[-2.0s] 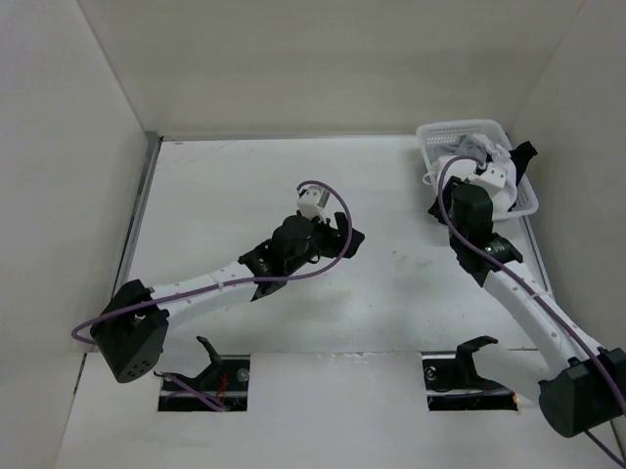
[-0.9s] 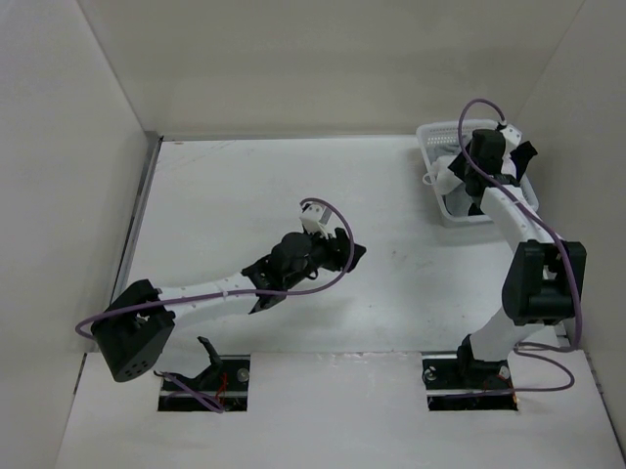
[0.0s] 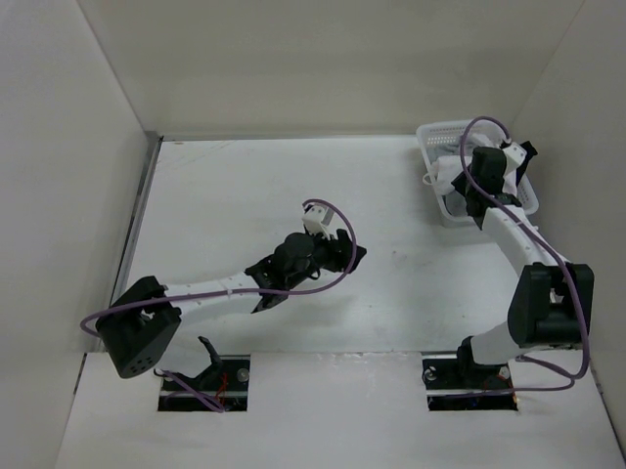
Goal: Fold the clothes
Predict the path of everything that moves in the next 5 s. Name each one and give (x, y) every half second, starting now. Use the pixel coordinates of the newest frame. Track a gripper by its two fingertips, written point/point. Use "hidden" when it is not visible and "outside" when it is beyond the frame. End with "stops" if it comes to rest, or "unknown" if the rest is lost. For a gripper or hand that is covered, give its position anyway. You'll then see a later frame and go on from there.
white tank top: (454, 174) (454, 174) (454, 174) (437, 189) (344, 237) (305, 262) (306, 267) (306, 267) (306, 267) (307, 268) (303, 278)
robot's left gripper: (345, 243)/(365, 249) (345, 246)/(365, 252) (345, 246)/(366, 253) (330, 228)/(352, 231) (257, 201)/(278, 193) (254, 222)/(271, 214) (276, 261)/(295, 258) (286, 264)/(295, 262) (292, 253)/(295, 252) (288, 245)/(291, 244) (245, 200)/(248, 199)
robot's right gripper: (462, 177)/(467, 182) (457, 179)/(463, 184) (460, 178)/(460, 178) (443, 140)/(443, 140) (373, 148)/(373, 148) (341, 197)/(348, 199) (317, 291)/(324, 288) (322, 293)/(336, 288) (315, 307)/(327, 304) (312, 314)/(312, 314) (376, 255)/(376, 255)

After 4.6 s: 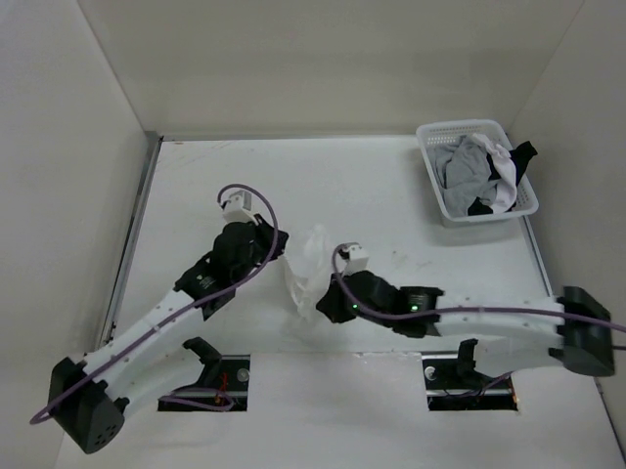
white tank top: (308, 271) (301, 280) (295, 285) (288, 280) (284, 280) (283, 278) (282, 274) (284, 258) (280, 281) (287, 253) (296, 214)
robot's left gripper: (284, 234)/(286, 233) (243, 204)/(245, 203) (279, 244)/(282, 243) (273, 233)/(276, 232) (269, 232)/(272, 231) (269, 232)/(271, 231) (260, 228)/(262, 226) (209, 202)/(211, 201) (249, 222)/(252, 221) (259, 172)/(275, 158) (220, 231)/(228, 221)
robot's right gripper: (317, 304)/(317, 304) (369, 253)/(369, 253) (352, 258)/(366, 258) (304, 280)/(314, 277) (288, 294)/(300, 290) (293, 326)/(302, 323) (317, 314)/(317, 314) (397, 238)/(397, 238) (347, 212)/(347, 212) (354, 135)/(366, 140) (333, 240)/(333, 240)

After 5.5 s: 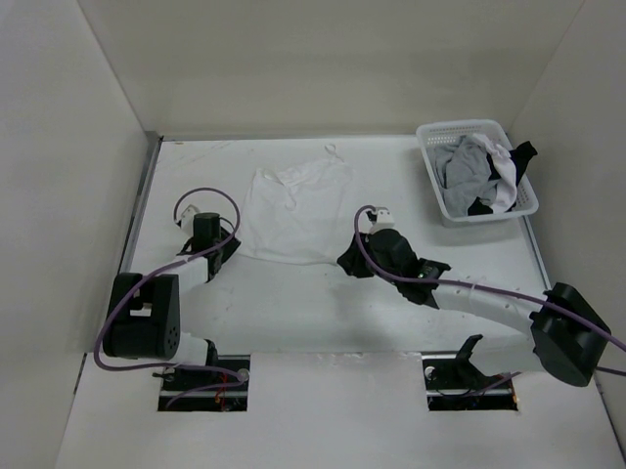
white tank top: (296, 214) (296, 214) (296, 214) (296, 217) (297, 237) (314, 243) (320, 188) (317, 199) (316, 259) (322, 250) (328, 241)
robot's left gripper: (228, 248)/(235, 241) (232, 251)/(235, 248) (234, 251)/(236, 249) (236, 249)/(238, 247) (205, 185)/(208, 183) (227, 190)/(229, 188) (234, 129)/(236, 127) (246, 234)/(248, 232) (238, 264)/(240, 262) (257, 216)/(259, 214) (269, 192)/(276, 184)
robot's right gripper: (338, 259)/(343, 259) (336, 267)/(347, 267) (333, 259)/(339, 260) (339, 251)/(339, 251) (394, 218)/(394, 218) (382, 201)/(382, 201) (379, 118)/(379, 118) (374, 237)/(374, 237) (365, 315)/(365, 315) (386, 252)/(386, 252) (388, 216)/(388, 216)

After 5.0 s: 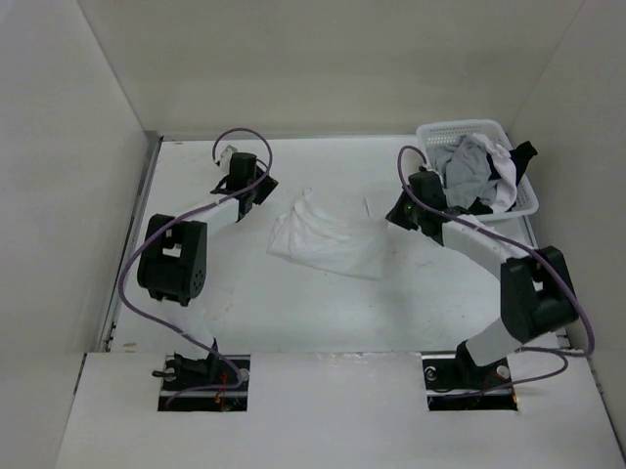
white tank top: (328, 241) (328, 241) (328, 241) (328, 241) (326, 242) (323, 243) (319, 244) (315, 242) (306, 242) (303, 248) (302, 289)
robot's left gripper: (269, 190)/(276, 183) (262, 227)/(270, 221) (262, 244)/(270, 240) (263, 251)/(273, 246) (267, 251)/(275, 247) (269, 248)/(273, 246) (264, 242)/(266, 240) (224, 180)/(226, 179) (225, 199)/(228, 197) (207, 226)/(210, 224) (241, 249)/(243, 248)
robot's right gripper: (388, 216)/(388, 216) (390, 227)/(390, 228) (379, 275)/(385, 276) (379, 279)/(387, 281) (377, 272)/(384, 274) (376, 270)/(382, 272) (382, 271)/(382, 271) (417, 221)/(417, 221) (385, 231)/(385, 231) (385, 271)/(385, 271) (375, 265)/(375, 265)

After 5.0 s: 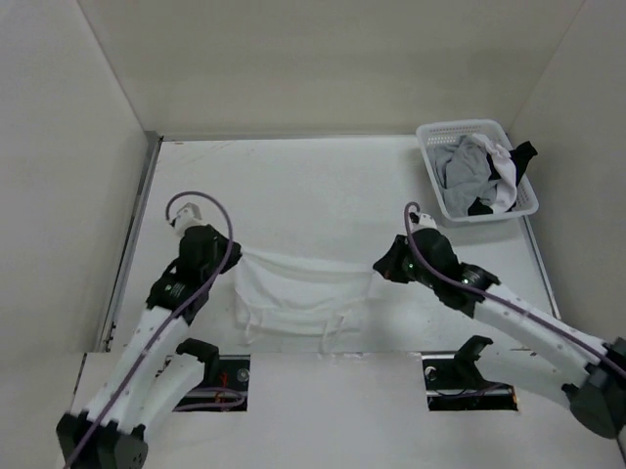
white tank top: (301, 292) (309, 263) (303, 262) (299, 271) (301, 272) stops
robot's left gripper: (235, 246)/(238, 244) (256, 222)/(258, 220) (237, 237)/(239, 235) (233, 258)/(235, 256) (224, 270)/(231, 260) (274, 264)/(284, 259) (279, 259)/(289, 254) (264, 248)/(273, 242) (252, 245)/(261, 239) (282, 255)/(291, 251) (283, 252)/(290, 248)
robot's right gripper: (373, 265)/(373, 265) (369, 234)/(369, 234) (370, 254)/(370, 254) (363, 286)/(363, 286) (362, 290)/(373, 292) (352, 277)/(364, 281) (358, 281)/(358, 281) (345, 254)/(346, 255) (289, 255)/(298, 255) (306, 245)/(306, 245) (317, 271)/(317, 271)

